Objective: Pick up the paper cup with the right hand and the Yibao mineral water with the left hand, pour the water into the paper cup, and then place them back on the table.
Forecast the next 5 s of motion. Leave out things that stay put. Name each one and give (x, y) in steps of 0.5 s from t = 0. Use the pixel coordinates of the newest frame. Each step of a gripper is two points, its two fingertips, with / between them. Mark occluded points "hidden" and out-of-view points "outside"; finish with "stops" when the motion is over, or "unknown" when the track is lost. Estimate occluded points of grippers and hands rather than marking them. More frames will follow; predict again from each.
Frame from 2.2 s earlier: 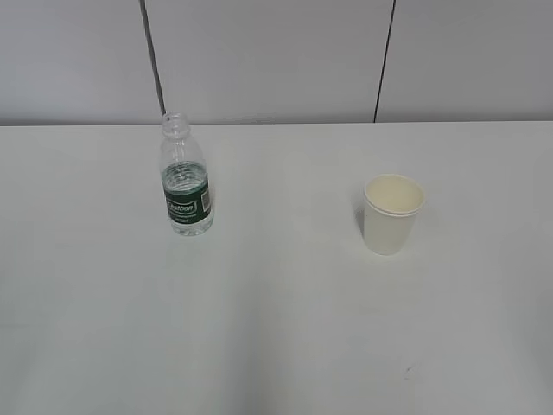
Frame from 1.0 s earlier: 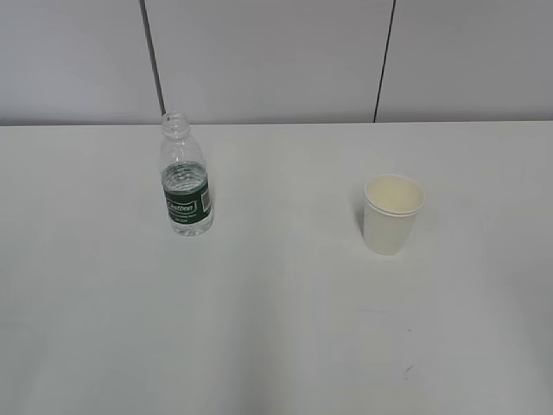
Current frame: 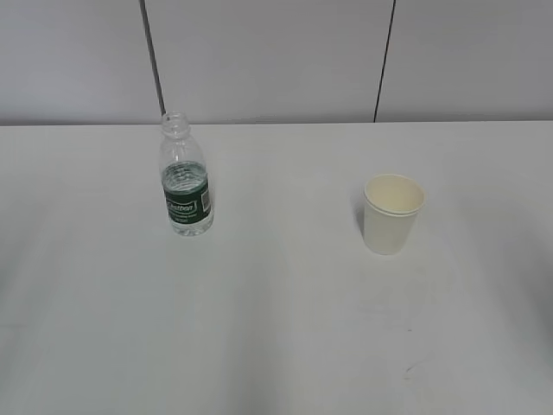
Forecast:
robot's left gripper: outside outside outside (2, 133)/(24, 135) (7, 141)/(29, 144) stops
robot's right gripper: outside outside outside outside (504, 163)/outside (450, 224)/(492, 219) (425, 239)/(463, 226) (420, 229)/(466, 215) (405, 235)/(447, 223) (387, 234)/(426, 222) (374, 232)/(409, 220)

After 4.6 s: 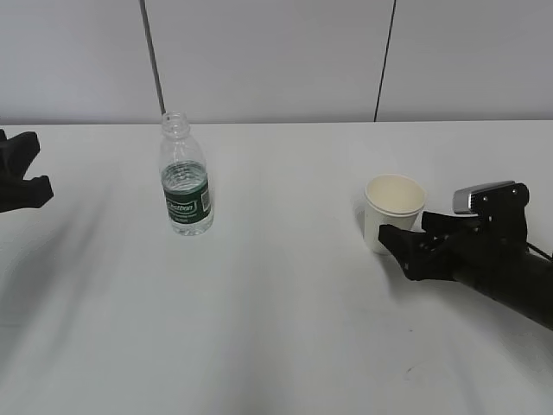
robot's left gripper: (8, 140)/(31, 143) (8, 140)/(31, 143) (9, 140)/(31, 143) (19, 145)/(41, 149) (33, 163)/(54, 167) (85, 185)/(103, 191) (101, 204)/(140, 220) (130, 180)/(170, 199) (159, 176)/(194, 192) (183, 170)/(214, 185) (188, 176)/(209, 186)
robot's right gripper: (384, 233)/(422, 222) (373, 232)/(408, 221) (368, 223)/(402, 211) (370, 222)/(401, 211) stops

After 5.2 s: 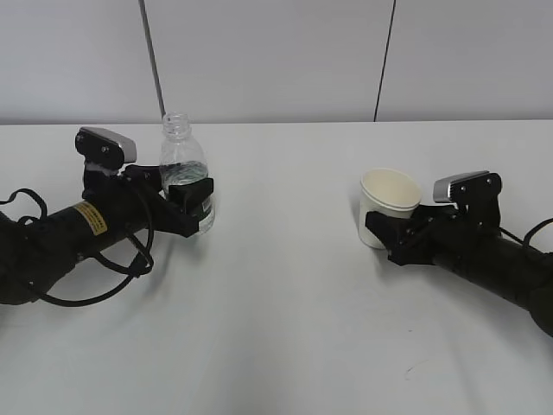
clear water bottle with green label: (187, 178) (187, 178) (186, 169) (178, 158) (165, 150) (154, 150) (145, 152) (139, 155) (140, 154) (138, 152) (134, 151)
white paper cup: (388, 208) (370, 218) (343, 225) (311, 231) (279, 231) (257, 225) (244, 228) (240, 218) (236, 216) stops
robot's left gripper: (188, 176)/(209, 186) (189, 176)/(208, 186) (191, 169)/(209, 180) (184, 158)/(202, 173) (164, 146)/(182, 164) (151, 144)/(167, 166) (146, 146)/(161, 171) (144, 145)/(156, 172) (143, 134)/(152, 161) (146, 140)/(153, 168) (139, 138)/(144, 166)
robot's right gripper: (372, 220)/(398, 211) (357, 232)/(380, 218) (342, 240)/(361, 224) (299, 249)/(315, 228) (274, 244)/(287, 222) (253, 240)/(266, 217) (241, 247)/(255, 223) (233, 236)/(248, 213) (227, 231)/(243, 208) stops

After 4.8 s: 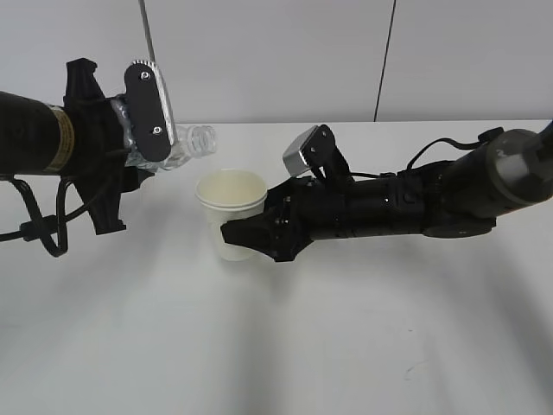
robot's left gripper: (141, 139)/(147, 167) (138, 136)/(142, 165) (135, 134)/(138, 163) (134, 132)/(136, 161) (138, 129)/(137, 158) (137, 132)/(135, 161) (137, 131)/(135, 160) (138, 130)/(135, 159) (137, 128)/(134, 156) stops

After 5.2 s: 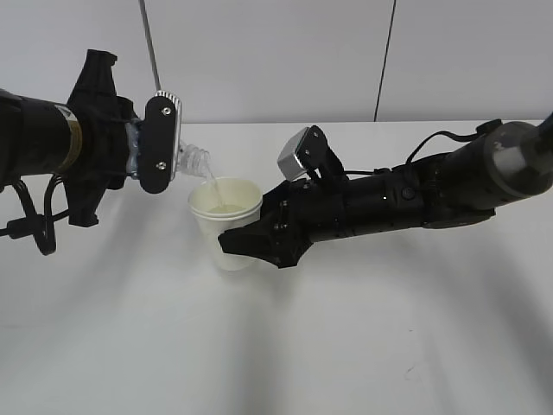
clear water bottle with green label: (128, 148) (128, 148) (128, 147) (133, 149) (138, 151) (140, 151) (138, 150) (132, 147) (136, 144) (158, 136) (165, 128)
white paper cup: (227, 223) (227, 223) (227, 223) (230, 217) (233, 211) (241, 201) (251, 188) (264, 169) (283, 153) (305, 142) (324, 132)
robot's left gripper: (134, 126)/(131, 155) (134, 126)/(131, 154) (134, 125)/(132, 154) (139, 132)/(142, 161) (135, 139)/(147, 165) (140, 142)/(157, 165) (134, 142)/(155, 161) (127, 140)/(148, 155) (137, 142)/(156, 154) (162, 133)/(180, 143) (169, 130)/(186, 135)
robot's right gripper: (226, 241)/(239, 216) (226, 241)/(239, 217) (226, 241)/(240, 217) (226, 240)/(240, 215) (228, 227)/(245, 206) (234, 212)/(254, 195) (241, 205)/(262, 190) (253, 177)/(278, 166) (271, 164)/(297, 155) (293, 154)/(320, 148) (309, 142)/(335, 136)

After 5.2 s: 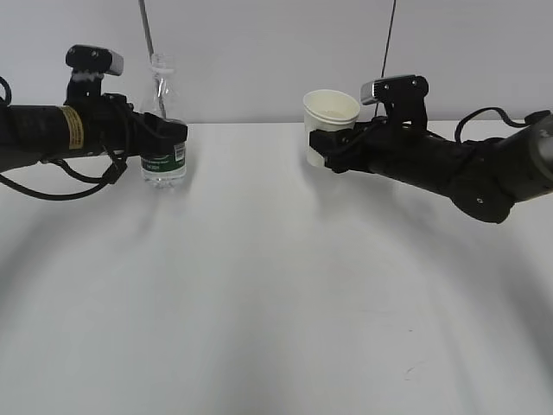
clear water bottle with green label: (163, 124) (174, 136) (177, 142) stops
white paper cup: (330, 129) (344, 122) (348, 130) (350, 140) (348, 156) stops
robot's left gripper: (168, 126)/(184, 132) (177, 135)/(192, 141) (180, 141)/(195, 147) stops
robot's right gripper: (315, 140)/(341, 133) (329, 130)/(357, 124) (331, 139)/(359, 134) (334, 147)/(361, 143) (332, 165)/(359, 161) (334, 165)/(361, 160) (334, 164)/(361, 159) (334, 168)/(361, 164) stops

